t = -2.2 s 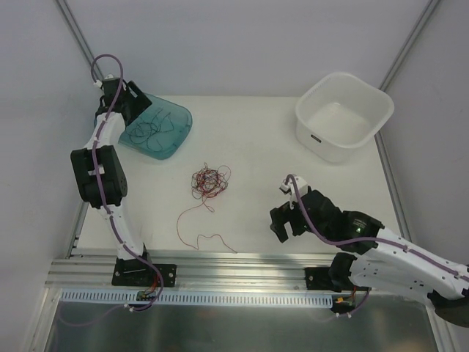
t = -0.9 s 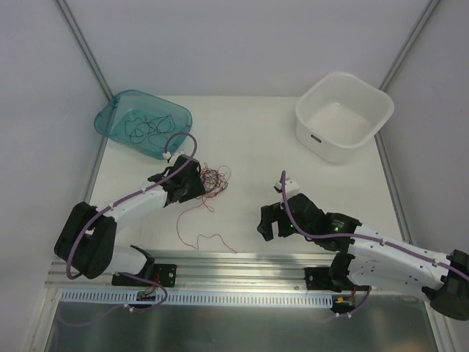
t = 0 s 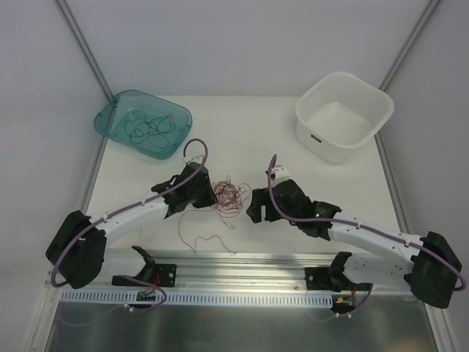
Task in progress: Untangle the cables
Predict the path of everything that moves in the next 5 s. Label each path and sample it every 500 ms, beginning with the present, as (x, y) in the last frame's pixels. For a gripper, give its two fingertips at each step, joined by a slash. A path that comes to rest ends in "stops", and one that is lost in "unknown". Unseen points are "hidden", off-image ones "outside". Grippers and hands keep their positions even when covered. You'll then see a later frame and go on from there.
tangled red and black cables: (226, 199) (230, 199) (234, 202) (221, 190) (213, 178) (210, 176) stops
thin red cable: (228, 202) (233, 204) (239, 206) (262, 189) (288, 170) (335, 164) (342, 170) (323, 154) (339, 90) (348, 66) (343, 118)
thin red cable: (229, 197) (232, 197) (236, 199) (222, 189) (215, 177) (212, 175) stops
robot's left gripper: (216, 200)/(217, 200) (223, 201)/(223, 201) (226, 204)/(226, 204) (209, 196)/(210, 196) (196, 179)/(197, 179) (193, 192)/(193, 192) (190, 182)/(199, 178) (169, 171)/(194, 167) (160, 187)/(185, 186) stops
robot's right gripper: (247, 211)/(266, 206) (245, 195)/(257, 194) (249, 193)/(250, 193) (285, 184)/(285, 184) (341, 155)/(341, 155) (376, 135)/(376, 135) (381, 140)/(381, 140) (352, 127)/(352, 127) (370, 38)/(370, 38) (386, 29)/(386, 29) (336, 93)/(360, 96)

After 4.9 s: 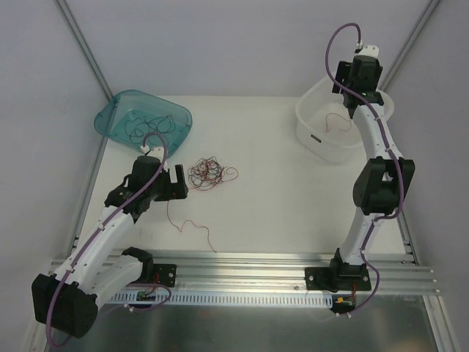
tangled red and black cables: (207, 175) (207, 175) (207, 175) (206, 175) (223, 184) (237, 187) (246, 188) (248, 189) (259, 191) (296, 193) (313, 199)
thin red cable: (341, 117) (352, 120) stops
thin red cable: (210, 175) (210, 175) (210, 175) (207, 174) (224, 183) (236, 186) (244, 188) (245, 189) (243, 191) (224, 171) (182, 135)
robot's left gripper: (161, 190)/(187, 189) (162, 192)/(188, 190) (159, 192)/(185, 190) (158, 194)/(182, 189) (166, 196)/(189, 190) (205, 207)/(223, 201) (218, 206)/(228, 203) (228, 200)/(236, 197) (224, 198)/(225, 198) (184, 163)/(185, 163) (154, 133)/(155, 133)
robot's right gripper: (343, 83)/(365, 87) (278, 123)/(299, 124) (218, 175)/(233, 171) (211, 172)/(220, 169) (236, 180)/(236, 180) (254, 189)/(254, 189) (261, 190)/(261, 190) (262, 190)/(262, 190) (277, 192)/(277, 192) (319, 195)/(319, 195) (334, 199)/(334, 199)

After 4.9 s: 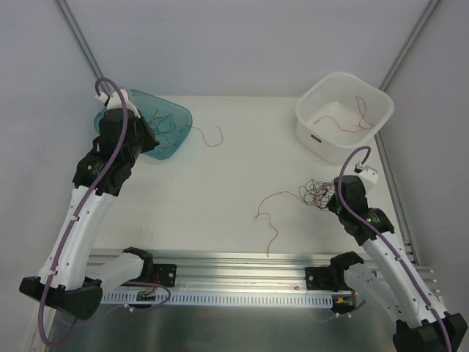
tangled red and black cables: (316, 197) (292, 213) (295, 216) stops
thin red cable: (180, 129) (201, 171) (213, 193) (221, 203) (223, 204) (225, 205) (251, 184) (300, 141) (339, 106) (333, 123) (333, 123)
robot's left gripper: (153, 131)/(153, 131) (174, 156)/(175, 156) (195, 172)/(196, 172) (201, 179)/(202, 179) (203, 177)/(203, 178) (199, 176)/(201, 177) (182, 167)/(204, 176) (183, 165)/(205, 174) (184, 167)/(206, 175) (186, 169)/(208, 177) (187, 170)/(208, 177)
robot's right gripper: (335, 199)/(335, 199) (300, 204)/(313, 206) (253, 199)/(272, 187) (218, 201)/(232, 187) (205, 196)/(212, 188) (210, 196)/(210, 196) (237, 178)/(237, 178) (294, 129)/(294, 129) (348, 77)/(348, 77) (336, 87)/(360, 95) (317, 134)/(343, 139)

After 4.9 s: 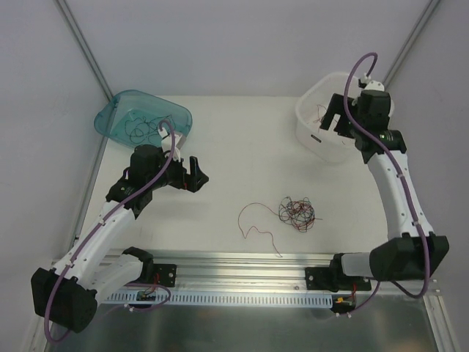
tangled red and black cables: (295, 216) (295, 216) (278, 195) (249, 160) (244, 150) (244, 187) (241, 198) (237, 198) (232, 198) (229, 192) (232, 184)
robot's left gripper: (187, 169)/(208, 177) (189, 172)/(210, 179) (191, 174)/(211, 181) (193, 176)/(213, 184) (191, 176)/(212, 183) (200, 181)/(220, 189) (209, 195)/(226, 192) (222, 200)/(235, 196) (223, 195)/(224, 195) (212, 187)/(213, 187) (211, 178)/(212, 177)
robot's right gripper: (325, 120)/(351, 127) (302, 211)/(320, 215) (294, 211)/(295, 211) (258, 159)/(258, 159) (254, 124)/(254, 124) (253, 201)/(253, 201) (246, 198)/(246, 198) (241, 199)/(241, 199) (281, 183)/(281, 183) (332, 182)/(332, 182) (352, 188)/(352, 188)

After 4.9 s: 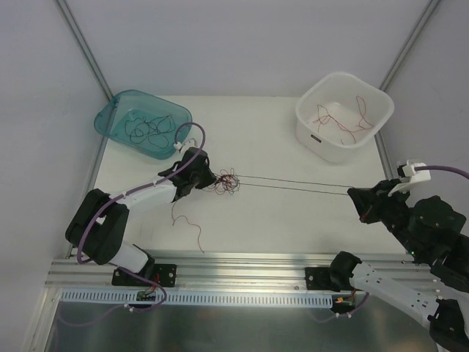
tangled red and black cables: (232, 183) (233, 188) (234, 212) (235, 213) (251, 203) (264, 199) (277, 195) (270, 201) (258, 209) (250, 215) (250, 209)
robot's left gripper: (211, 178)/(212, 177) (216, 181)/(218, 181) (223, 198)/(225, 198) (227, 198)/(228, 198) (220, 192)/(221, 191) (189, 180)/(190, 180) (166, 187)/(170, 185) (211, 192)/(229, 194) (236, 197)/(248, 200) (244, 203)/(245, 203) (238, 192)/(239, 192)
robot's right gripper: (352, 188)/(352, 188) (298, 197)/(307, 195) (260, 202)/(278, 196) (242, 213)/(253, 208) (269, 200)/(269, 200) (306, 204)/(306, 204) (313, 196)/(313, 196) (287, 201)/(287, 201) (271, 207)/(271, 207) (268, 207)/(268, 207) (282, 204)/(282, 204)

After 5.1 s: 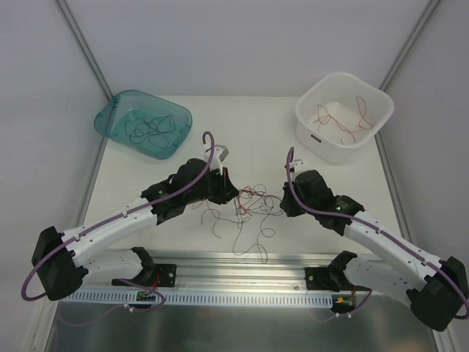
tangled red and black cables: (251, 208) (252, 212) (253, 214) (253, 214) (254, 214) (254, 214) (254, 214) (254, 214) (254, 211) (264, 197) (299, 195)
robot's left gripper: (238, 191)/(238, 191) (241, 202)/(242, 202) (242, 206)/(247, 206) (240, 209)/(244, 210) (234, 205)/(243, 207) (235, 206)/(239, 206) (240, 206)/(245, 207) (244, 207)/(246, 208) (239, 202)/(240, 202) (190, 173)/(191, 173) (137, 151)/(138, 151)
robot's right gripper: (282, 205)/(282, 205) (276, 206)/(276, 206) (273, 206)/(273, 206) (273, 206)/(273, 206) (272, 206)/(272, 206) (272, 206)/(272, 206) (272, 206)/(272, 206) (271, 206)/(271, 206) (274, 206)/(274, 206) (311, 197)/(311, 197) (336, 196)/(336, 196)

